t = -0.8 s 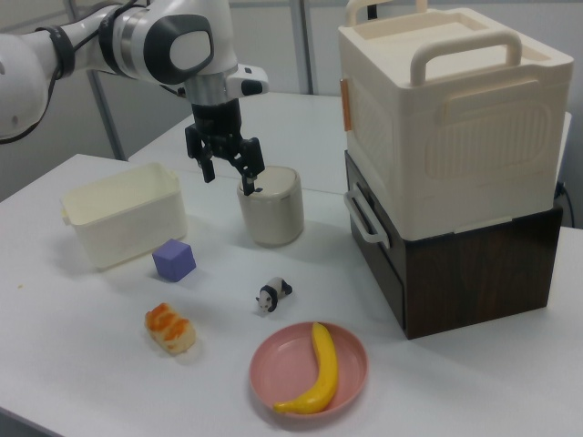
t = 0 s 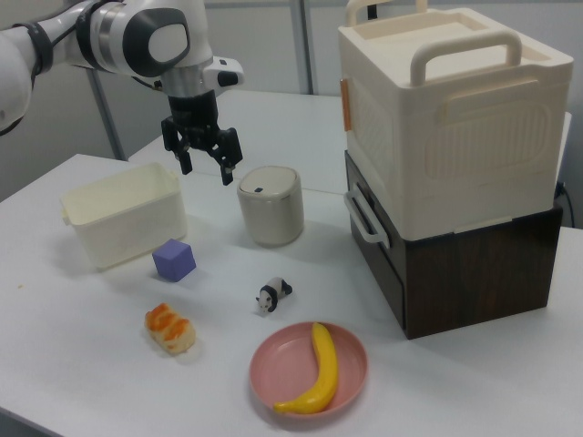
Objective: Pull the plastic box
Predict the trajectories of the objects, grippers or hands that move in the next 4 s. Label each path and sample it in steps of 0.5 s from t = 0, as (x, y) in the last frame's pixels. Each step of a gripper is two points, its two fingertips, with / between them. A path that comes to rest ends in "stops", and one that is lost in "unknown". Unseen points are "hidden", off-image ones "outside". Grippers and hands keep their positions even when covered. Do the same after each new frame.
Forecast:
cream plastic box: (127, 216) (127, 216) (127, 216) (127, 216) (127, 216) (127, 216) (128, 219) (132, 227) (134, 231)
gripper: (228, 183)/(191, 174) (226, 185)/(189, 175) (204, 193)/(166, 182) (187, 213)/(151, 199) (170, 191)/(129, 188) (152, 176)/(112, 188) (149, 201)/(113, 216) (161, 218)/(124, 231) (168, 210)/(128, 222)

